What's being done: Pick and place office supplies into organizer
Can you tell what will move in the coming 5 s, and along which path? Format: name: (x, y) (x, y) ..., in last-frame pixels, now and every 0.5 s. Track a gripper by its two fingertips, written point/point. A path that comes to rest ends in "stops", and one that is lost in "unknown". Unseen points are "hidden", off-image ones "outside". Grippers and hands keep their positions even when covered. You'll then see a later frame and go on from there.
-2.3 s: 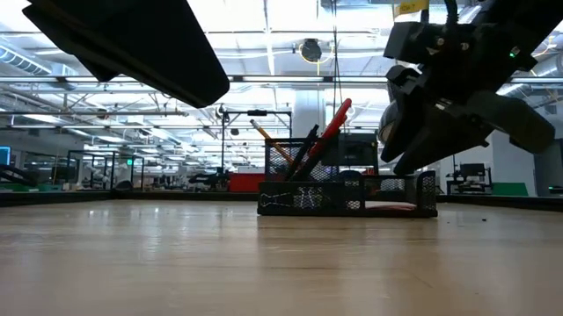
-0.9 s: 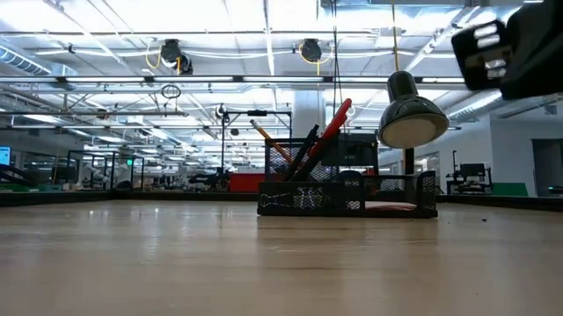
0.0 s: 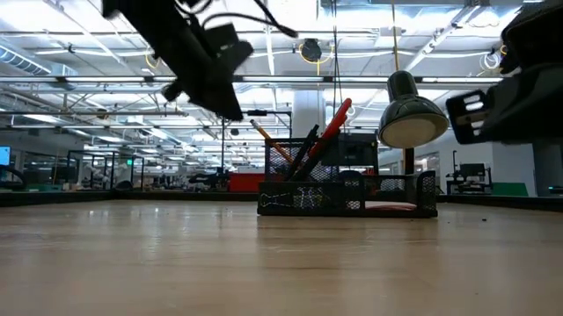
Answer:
black mesh desk organizer: (340, 183) (340, 183) (342, 183) (385, 183) (406, 183) stops
yellow pencil with worn eraser: (288, 158) (290, 156) (303, 148) (340, 146) (347, 153) (342, 157) stops
red-handled scissors: (321, 147) (321, 147) (323, 144) (362, 142) (380, 143) stops
black pen: (296, 162) (296, 162) (296, 161) (335, 161) (354, 162) stops
robot's left gripper: (241, 118)/(243, 118) (258, 124)/(260, 123) (275, 119)/(277, 118) (325, 133)/(328, 132) (322, 99)/(324, 98) (301, 72)/(304, 71) (299, 101)/(303, 98) (290, 125)/(308, 113) (302, 124)/(318, 114) (306, 122)/(318, 114) (309, 121)/(316, 116)
robot's right gripper: (481, 150)/(481, 150) (481, 167)/(481, 167) (469, 160)/(469, 160) (451, 146)/(451, 146) (460, 152)/(460, 152) (475, 128)/(475, 128) (476, 120)/(476, 120) stops

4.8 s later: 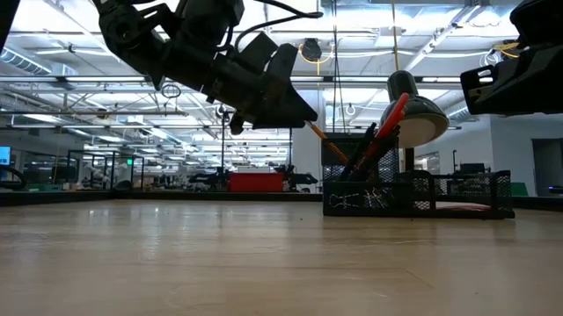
yellow pencil with worn eraser: (342, 157) (345, 153) (353, 132) (356, 110) (347, 114) (349, 126) (360, 138) stops
robot's left gripper: (308, 121)/(317, 115) (312, 119)/(313, 118) (336, 93)/(337, 92) (344, 46)/(345, 45) (327, 63)/(327, 63) (355, 81)/(355, 80) (364, 87)/(365, 87) (366, 88)/(367, 87) (382, 78)/(389, 73) (384, 73)/(396, 67) (341, 53)/(348, 47)
robot's right gripper: (475, 119)/(475, 119) (475, 120)/(475, 120) (474, 118)/(474, 118) (473, 115)/(473, 115) (468, 113)/(468, 113) (461, 109)/(461, 109) (461, 111)/(461, 111) (460, 103)/(460, 103) (460, 104)/(460, 104) (460, 104)/(460, 104) (468, 107)/(468, 107)

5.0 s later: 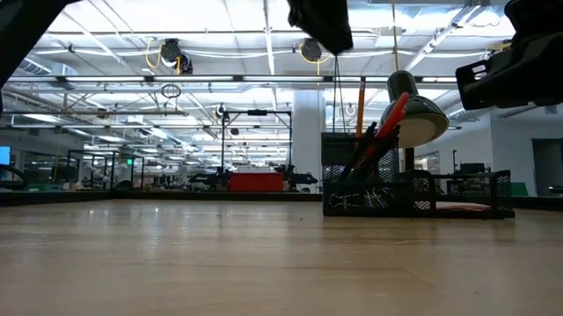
yellow pencil with worn eraser: (358, 140) (358, 140) (358, 140) (360, 140) (361, 140) (363, 140) (363, 140) (358, 140) (364, 140) (370, 145) (369, 146)
black pen: (354, 162) (354, 162) (354, 162) (354, 162) (354, 162) (354, 162) (354, 162) (340, 156) (329, 155) stops
robot's left gripper: (341, 53)/(348, 47) (347, 80)/(357, 79) (331, 56)/(339, 48) (346, 73)/(356, 62) (351, 83)/(362, 71) (372, 95)/(384, 87) (375, 110)/(384, 106) (377, 114)/(377, 113) (382, 114)/(382, 114) (384, 110)/(391, 108) (355, 47)/(363, 41)
robot's right gripper: (468, 107)/(468, 107) (473, 112)/(473, 112) (492, 114)/(492, 114) (487, 113)/(487, 113) (485, 106)/(485, 106) (484, 101)/(484, 101) (486, 107)/(486, 107) (485, 106)/(485, 106) (484, 101)/(484, 101) (484, 101)/(484, 101) (488, 115)/(488, 115)

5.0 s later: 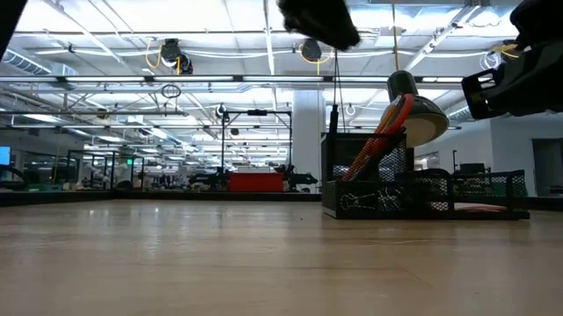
black mesh desk organizer: (413, 183) (413, 183) (413, 183) (413, 183) (413, 183) (413, 183) (395, 183) (382, 183) stops
yellow pencil with worn eraser: (369, 146) (369, 146) (369, 146) (369, 146) (369, 146) (369, 146) (351, 145) (340, 146) (337, 146) (333, 147) (333, 147)
red-handled scissors: (380, 144) (380, 144) (380, 144) (380, 144) (380, 144) (380, 144) (363, 144) (351, 144) stops
black pen: (332, 155) (332, 155) (332, 155) (332, 155) (332, 155) (332, 155) (318, 155) (315, 157) stops
robot's left gripper: (355, 47)/(363, 41) outside (247, 65)/(247, 65) (260, 161)/(261, 161) (281, 165)/(282, 165) (285, 173)/(285, 173) (292, 198)/(293, 198) (293, 209)/(294, 209) (291, 209)/(292, 209) (270, 145)/(271, 145) (210, 114)/(210, 112)
robot's right gripper: (488, 115)/(488, 115) (489, 118)/(489, 118) (469, 89)/(469, 89) (496, 128)/(496, 128) (525, 182)/(525, 182) (506, 221)/(506, 221) (475, 210)/(475, 210) (455, 214)/(455, 214) (452, 222)/(452, 222) (449, 215)/(449, 215) (460, 218)/(457, 215)

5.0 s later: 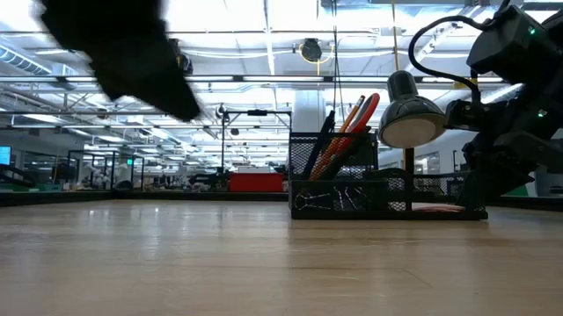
yellow pencil with pink eraser: hidden hidden hidden hidden hidden hidden hidden (221, 283) (141, 163) (227, 70) (253, 192)
robot's left gripper: (210, 114)/(210, 112) (68, 62)/outside outside outside outside outside outside outside (15, 163)/(14, 163) (144, 67)/(144, 67) (192, 63)/(192, 63)
robot's right gripper: (460, 218)/(457, 215) (459, 185)/(456, 185) (470, 163)/(463, 166) (477, 162)/(469, 165) (470, 157)/(464, 161) (469, 156)/(463, 160) (469, 155)/(463, 159) (471, 130)/(460, 135) (467, 63)/(451, 72) outside outside/(371, 16)

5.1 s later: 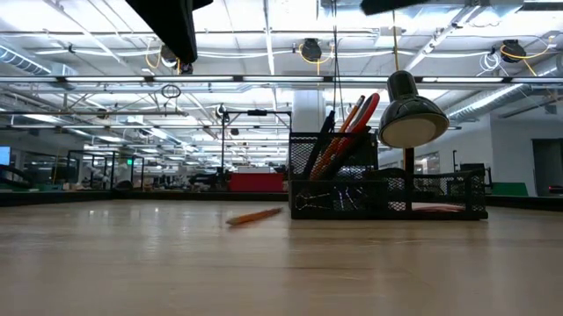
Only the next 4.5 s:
black mesh desk organizer: (378, 183) (378, 183) (378, 183) (418, 182) (471, 182) (486, 182) stops
yellow pencil with worn eraser: (333, 147) (333, 147) (333, 147) (371, 148) (424, 149) (436, 150) stops
yellow pencil with pink eraser: (255, 216) (256, 216) (255, 216) (260, 216) (266, 216) (273, 215) (288, 213) (306, 188) (296, 145) hidden
red-handled scissors: (347, 144) (347, 144) (347, 144) (392, 141) (453, 136) (469, 135) stops
black pen: (313, 157) (313, 157) (313, 157) (345, 154) (389, 150) (400, 149) stops
robot's left gripper: (192, 63)/(192, 63) (256, 83)/(257, 83) (264, 191)/(274, 190) (236, 231)/(252, 236) (238, 235)/(240, 236) (249, 233)/(249, 233) (272, 226)/(275, 227) (298, 204)/(302, 205) (288, 116)/(292, 115) outside
robot's right gripper: (395, 10)/(364, 27) (393, 58)/(370, 64) (460, 51)/(457, 52) (468, 48)/(467, 48) (468, 48)/(468, 48) (468, 48)/(468, 49) (468, 48)/(468, 48) (468, 48)/(467, 48) (468, 48)/(467, 48) outside

